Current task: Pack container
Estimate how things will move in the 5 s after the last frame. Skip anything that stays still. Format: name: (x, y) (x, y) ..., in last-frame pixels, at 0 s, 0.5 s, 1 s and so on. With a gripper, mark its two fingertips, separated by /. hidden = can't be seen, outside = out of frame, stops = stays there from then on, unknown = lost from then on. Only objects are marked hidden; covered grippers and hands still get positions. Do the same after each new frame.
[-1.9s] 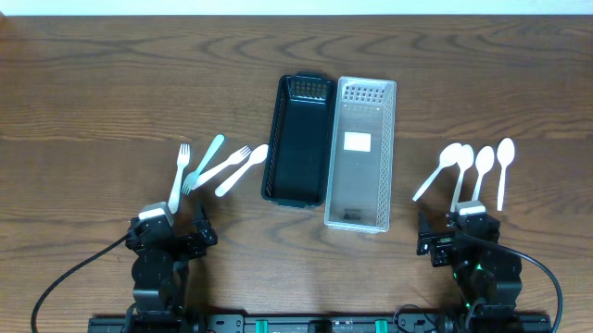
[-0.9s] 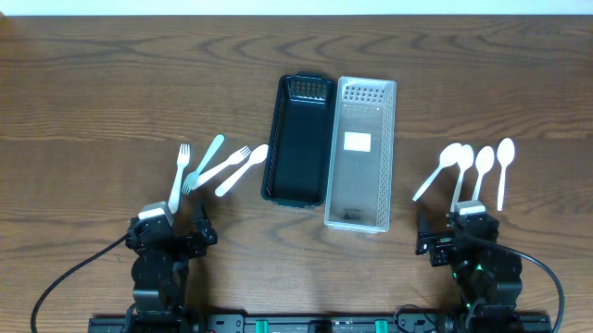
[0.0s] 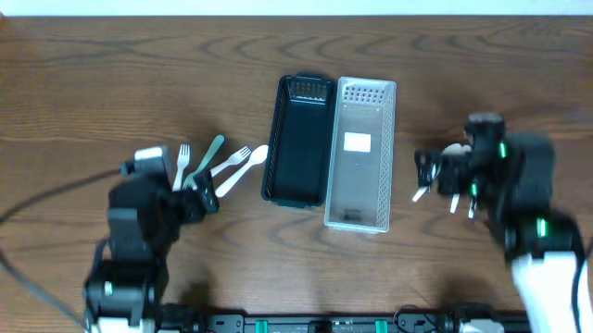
white plastic spoon: (481, 178) (481, 178) (481, 178) (480, 178) (468, 172) (421, 142) (376, 125) (346, 153) stops
robot's left gripper: (158, 179)/(207, 169) (160, 158)/(210, 148) (160, 163)/(210, 155) (160, 169)/(210, 163) stops
robot's right gripper: (416, 150)/(463, 150) (434, 128)/(475, 134) (465, 159)/(494, 171) (468, 175)/(489, 184) (478, 178)/(478, 178) (475, 133)/(475, 133) (360, 128)/(360, 128) (386, 125)/(411, 128) (509, 148)/(543, 163) (493, 169)/(520, 180) (504, 170)/(510, 172)

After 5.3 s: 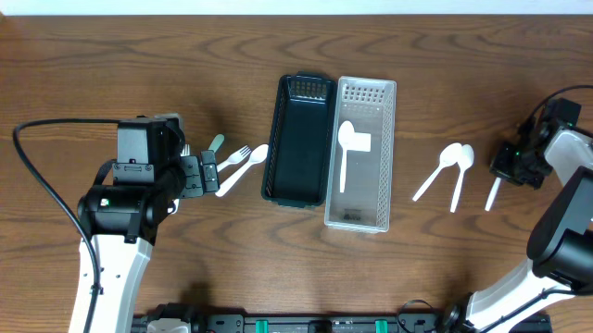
white plastic spoon: (501, 174) (443, 161) (385, 148) (362, 143) stops
white plastic spoon: (439, 169) (439, 169) (439, 169) (439, 169) (439, 169) (440, 169) (444, 149) (412, 132) (362, 159) (369, 168) (369, 168)
robot's right gripper: (499, 173)/(499, 173) (431, 101)/(432, 101) (348, 125)/(363, 127) (450, 95)/(473, 104) (444, 160)/(460, 169) (437, 164)/(447, 170) (442, 170)/(442, 170) (408, 117)/(409, 117) (349, 131)/(369, 133) (454, 136)/(485, 148) (454, 163)/(479, 173)

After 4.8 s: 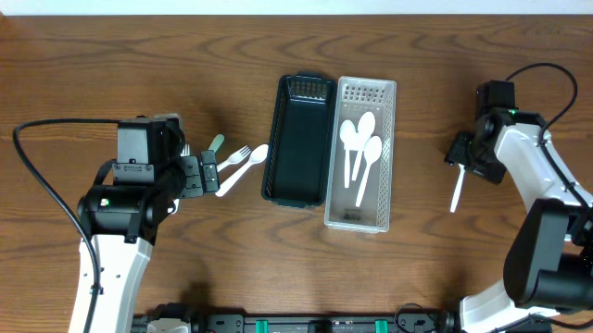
white plastic spoon: (461, 175) (461, 175) (460, 174) (455, 159) (392, 130) (349, 153) (343, 160) stops
robot's left gripper: (160, 171)/(210, 165) (160, 171)/(210, 165) (160, 171)/(210, 165) (160, 171)/(210, 165) (160, 171)/(210, 164) (160, 175)/(210, 169) (165, 182)/(211, 171) (144, 180)/(186, 171) (149, 172)/(181, 170) (163, 176)/(189, 177) (177, 176)/(179, 176)
robot's right gripper: (456, 161)/(485, 173) (452, 169)/(470, 176) (457, 172)/(462, 174) (458, 172)/(458, 173) (388, 114)/(389, 115) (353, 122)/(375, 124) (486, 106)/(516, 125) (485, 107)/(525, 135) (481, 120)/(521, 148) stops

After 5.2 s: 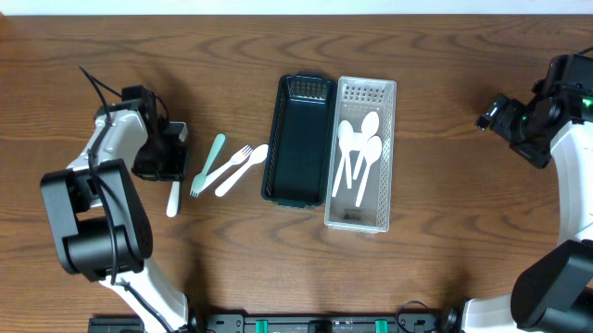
white plastic fork: (176, 181) (239, 117) (290, 144) (302, 159) stops
mint green plastic fork: (208, 165) (208, 165) hidden (208, 165) (208, 165) (208, 165) (203, 166) (202, 163) (270, 121) (306, 142) (315, 157)
robot's left gripper: (176, 178)/(178, 178) (243, 117)/(246, 118) (292, 137)/(309, 140) (221, 124)/(253, 130) (183, 146)/(208, 150) (190, 157)/(212, 163) (197, 162)/(207, 164) (201, 166)/(204, 166) (256, 111)/(259, 112) (296, 132)/(312, 136) (218, 102)/(253, 109)

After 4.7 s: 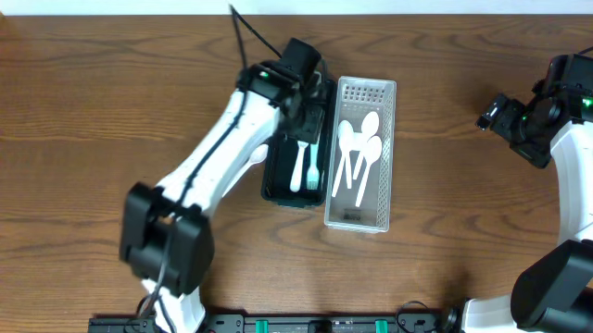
white plastic fork: hidden (229, 168) (229, 168) (228, 167) (228, 157) (250, 121) (284, 118) (306, 144) (292, 142) stops
robot's left gripper: (286, 125)/(312, 131) (189, 119)/(222, 126) (201, 148)/(222, 155) (209, 164)/(230, 169) (220, 166)/(232, 170) (215, 164)/(219, 165) (296, 109)/(301, 110) (281, 122)/(309, 128) (211, 126)/(232, 134) (219, 150)/(233, 158) (232, 168)/(246, 176)

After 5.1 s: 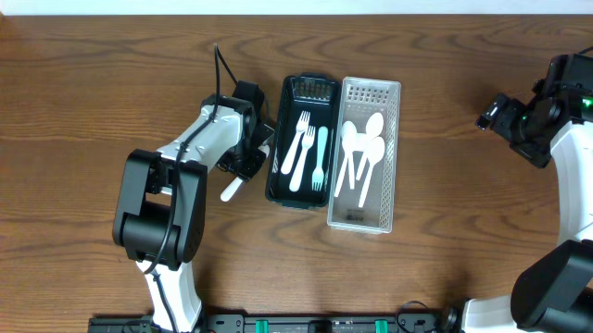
black plastic basket: (303, 141) (303, 141) (303, 141) (303, 141) (300, 141) (294, 141) (289, 141) stops
clear plastic basket: (365, 154) (365, 154) (365, 154) (365, 154) (363, 154) (357, 152) stops
white plastic spoon: (350, 152) (350, 152) (350, 152) (350, 152) (348, 151) (341, 151) (335, 150) stops
white plastic spoon: (370, 143) (370, 143) (370, 143) (370, 143) (367, 143) (359, 141) (353, 140) stops
white plastic spoon: (372, 169) (372, 169) (372, 169) (372, 169) (369, 168) (363, 166) (359, 165) stops
white plastic spoon: (346, 160) (346, 160) (346, 160) (346, 160) (343, 160) (337, 159) stops
mint green plastic fork: (321, 158) (321, 158) (321, 158) (321, 158) (318, 158) (312, 157) (308, 156) stops
white plastic fork: (296, 142) (296, 142) (296, 142) (294, 142) (289, 141) (281, 141) (274, 142) stops
white thick-handled spoon: (246, 172) (239, 175) (259, 130) (293, 128) (293, 163) (287, 163) stops
robot's left gripper: (233, 168)/(246, 176) (236, 176)/(238, 177) (253, 107)/(256, 108) (292, 126)/(307, 130) (251, 105)/(276, 109) (160, 127)/(193, 123) (154, 129)/(188, 126) (70, 127)/(138, 124) (45, 211)/(129, 202) (45, 217)/(129, 208) (45, 217)/(129, 208)
robot's right gripper: (482, 121)/(522, 148) (482, 121)/(522, 148) (482, 121)/(522, 148) (482, 122)/(519, 147) (451, 127)/(451, 127) (386, 129)/(386, 129) (395, 124)/(395, 124) (482, 30)/(482, 30) (512, 121)/outside (503, 191)/(590, 174) (474, 249)/(545, 238)

